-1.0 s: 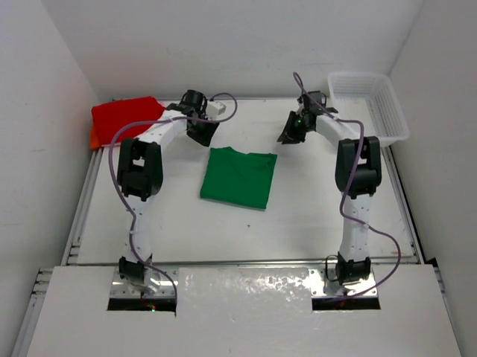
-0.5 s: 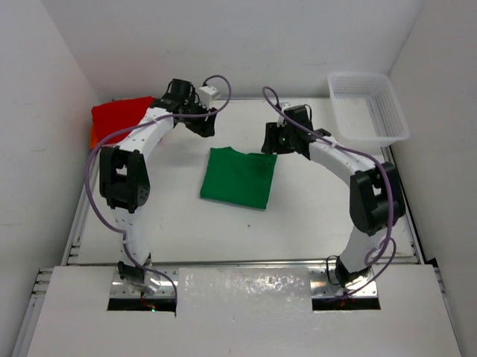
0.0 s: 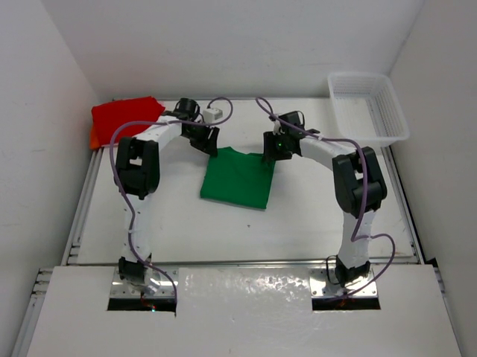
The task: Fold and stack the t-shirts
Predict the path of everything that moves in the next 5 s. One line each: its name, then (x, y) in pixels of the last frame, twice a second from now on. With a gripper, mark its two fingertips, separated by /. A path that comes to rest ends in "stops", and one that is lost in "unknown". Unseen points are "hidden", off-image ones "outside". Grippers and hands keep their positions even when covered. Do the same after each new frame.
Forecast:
folded green t-shirt: (238, 177) (238, 176) (238, 173) (238, 173) (239, 173) (240, 173) (249, 170) (255, 167) stops
robot's left gripper: (210, 151)/(217, 155) (216, 153)/(217, 153) (222, 140)/(223, 141) (225, 143)/(226, 143) (223, 144)/(224, 144) (222, 143)/(223, 144) (229, 138)/(231, 139) (224, 135)/(232, 139) (215, 129)/(230, 134) (224, 149)/(241, 152) (240, 157)/(248, 157)
robot's right gripper: (264, 159)/(274, 158) (266, 160)/(266, 160) (275, 151)/(275, 151) (264, 160)/(273, 160) (268, 160)/(268, 160) (272, 156)/(272, 156) (281, 154)/(281, 154) (286, 152)/(293, 153) (292, 147)/(306, 148) (282, 167)/(295, 170) (276, 163)/(288, 167)

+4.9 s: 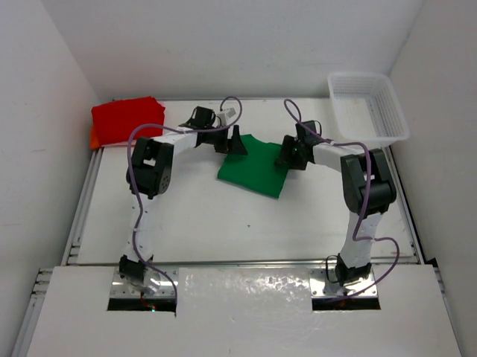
folded green t-shirt: (256, 165) (260, 171) (242, 167) (195, 133) (155, 103) (131, 104) (114, 115) stops
robot's left gripper: (236, 156)/(248, 156) (246, 167)/(248, 167) (225, 158)/(226, 158) (189, 108)/(191, 109) (153, 88)/(156, 89) (103, 109)/(114, 110) (67, 110)/(94, 109) (54, 101)/(83, 98) (66, 125)/(91, 121) (57, 102)/(87, 99) (142, 164)/(165, 175)
robot's right gripper: (277, 163)/(289, 167) (275, 161)/(286, 166) (284, 159)/(298, 162) (288, 158)/(303, 161) (290, 160)/(305, 161) (291, 162)/(306, 164) (284, 162)/(299, 162) (282, 161)/(298, 161) (282, 160)/(298, 161) (286, 155)/(303, 155) (290, 181)/(309, 180)

